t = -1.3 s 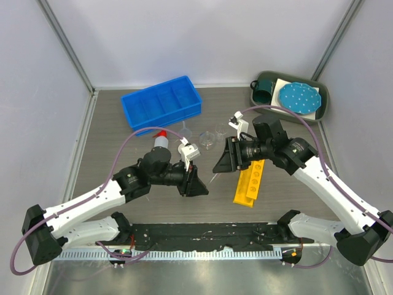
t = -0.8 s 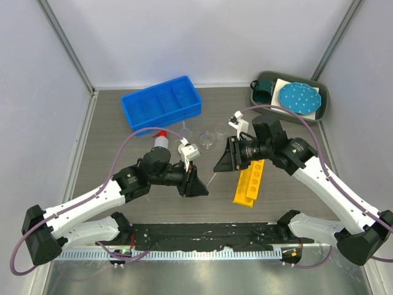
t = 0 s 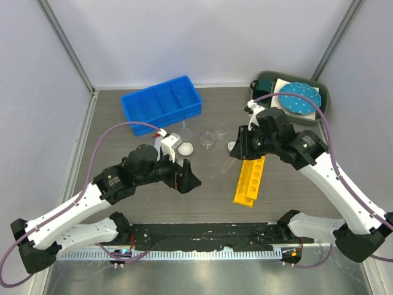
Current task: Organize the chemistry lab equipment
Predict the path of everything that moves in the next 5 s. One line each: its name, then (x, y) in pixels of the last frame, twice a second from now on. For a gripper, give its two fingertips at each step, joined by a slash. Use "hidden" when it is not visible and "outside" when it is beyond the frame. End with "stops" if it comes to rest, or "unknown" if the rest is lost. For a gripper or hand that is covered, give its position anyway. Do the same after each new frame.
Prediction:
robot's left gripper: (185, 171)/(201, 182) (177, 173)/(194, 183) stops
robot's right gripper: (231, 154)/(236, 153) (256, 151)/(262, 151) (261, 153)/(267, 153) (261, 154)/(267, 155) (260, 154)/(266, 154) (260, 155)/(266, 155) (260, 160)/(266, 161) (260, 164)/(265, 165) stops

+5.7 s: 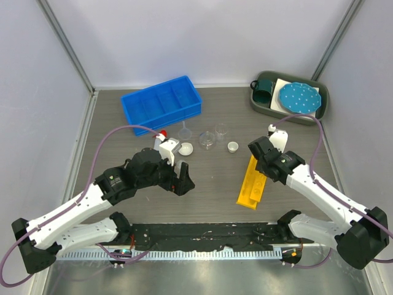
yellow test tube rack: (253, 181) (253, 181) (253, 181) (253, 181) (253, 181) (253, 181) (253, 180) (258, 176) (267, 169) (284, 159) (292, 149)
robot's left gripper: (177, 175)/(194, 185) (177, 175)/(194, 185) (175, 175)/(193, 184) (170, 176)/(188, 183) (162, 179)/(181, 186) stops
robot's right gripper: (263, 165)/(269, 167) (263, 165)/(270, 167) (257, 157)/(269, 159) (252, 170)/(268, 173) (254, 185)/(270, 189) (252, 185)/(266, 189) (254, 185)/(265, 188) (254, 180)/(264, 183) (266, 171)/(275, 176) (279, 159)/(287, 165) (287, 150)/(294, 156)

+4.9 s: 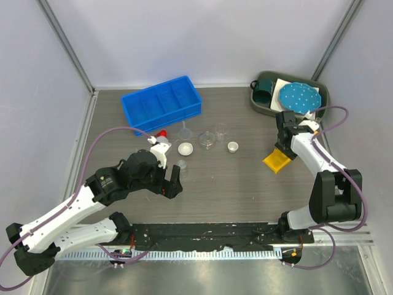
blue divided bin: (161, 104) (161, 104) (161, 104) (161, 104) (161, 104) (161, 104) (161, 104) (161, 104) (159, 104) (150, 105) (138, 110)
robot's left gripper: (163, 179)/(181, 188) (163, 179)/(181, 188) (162, 179)/(181, 188) (162, 179)/(181, 188) (160, 173)/(180, 182) (164, 145)/(187, 149) (155, 110)/(174, 105) (156, 115)/(170, 108) (160, 115)/(167, 111) (155, 113)/(155, 113) (142, 115)/(143, 114)
robot's right gripper: (285, 151)/(293, 157) (289, 148)/(296, 154) (287, 153)/(297, 162) (288, 149)/(299, 157) (270, 125)/(283, 133) (242, 114)/(256, 118) (237, 127)/(252, 129) (235, 138)/(249, 139) (230, 140)/(244, 141) stops

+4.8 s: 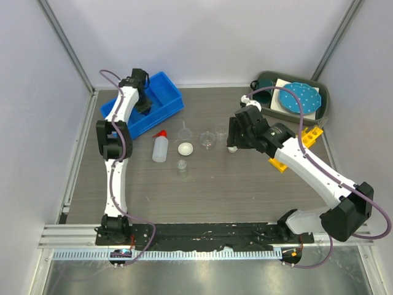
blue divided bin: (142, 105) (133, 115) (127, 129) (129, 149) (134, 160) (140, 170) (146, 179) (153, 183) (154, 185) (157, 181) (158, 184)
small clear glass vial: (182, 166) (182, 166) (182, 166) (182, 166) hidden hidden hidden hidden hidden hidden (186, 157)
robot's left gripper: (147, 114)/(147, 113) (137, 118)/(138, 117) (133, 134)/(133, 134) (131, 159)/(132, 159) (136, 178)/(137, 178) (138, 185)/(138, 185) (145, 188)/(146, 188) (150, 190)/(151, 190) (152, 192)/(152, 192) (157, 189)/(157, 189) (160, 192)/(161, 192)
robot's right gripper: (228, 141)/(241, 142) (231, 141)/(244, 141) (231, 141)/(244, 141) (231, 145)/(244, 144) (231, 146)/(244, 145) (230, 148)/(243, 147) (229, 152)/(241, 151) stops

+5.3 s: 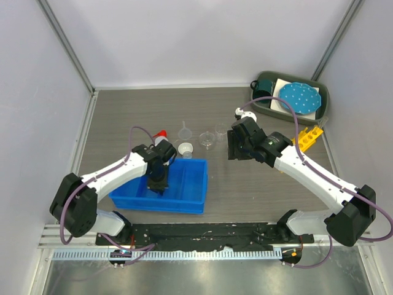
round clear glass flask: (207, 140) (207, 140) (207, 140) (207, 140) (207, 140) (208, 140) (208, 140) (208, 140) (206, 140) (201, 150) (198, 169)
robot's left gripper: (161, 193)/(162, 193) (160, 196)/(166, 197) (160, 185)/(173, 185) (152, 167)/(176, 167) (137, 164)/(161, 162) (135, 164)/(160, 161) (134, 163)/(159, 160) (132, 163)/(157, 160) (131, 164)/(156, 160) stops
robot's right gripper: (230, 154)/(242, 153) (230, 154)/(242, 153) (224, 150)/(238, 149) (205, 136)/(219, 135) (204, 133)/(215, 132) (205, 135)/(215, 134) (206, 135)/(212, 135) (205, 136)/(210, 136) (204, 136)/(209, 135) (199, 144)/(204, 142) (195, 169)/(200, 167)

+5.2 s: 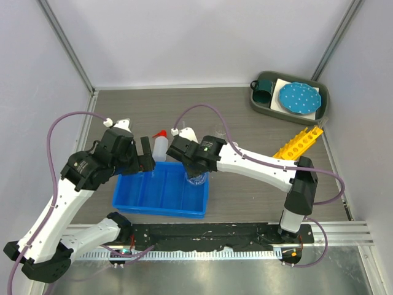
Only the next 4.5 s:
clear glass beaker: (221, 131) (221, 131) (221, 131) (221, 131) (221, 131) (221, 131) (221, 131) (215, 148) (208, 164) (202, 183)
robot's left gripper: (129, 167)/(154, 163) (129, 167)/(154, 163) (130, 167)/(155, 163) (132, 169)/(157, 165) (129, 171)/(153, 167) (126, 173)/(150, 170) (126, 173)/(150, 170) (125, 174)/(149, 170) (124, 175)/(148, 171) (122, 176)/(146, 172)
robot's right gripper: (193, 172)/(198, 169) (192, 178)/(196, 176) (191, 179)/(200, 175) (190, 156)/(204, 152) (224, 126)/(236, 127) (223, 128)/(232, 129) (225, 132)/(230, 133) (227, 130)/(227, 130) (211, 151)/(212, 151) (209, 176)/(209, 176)

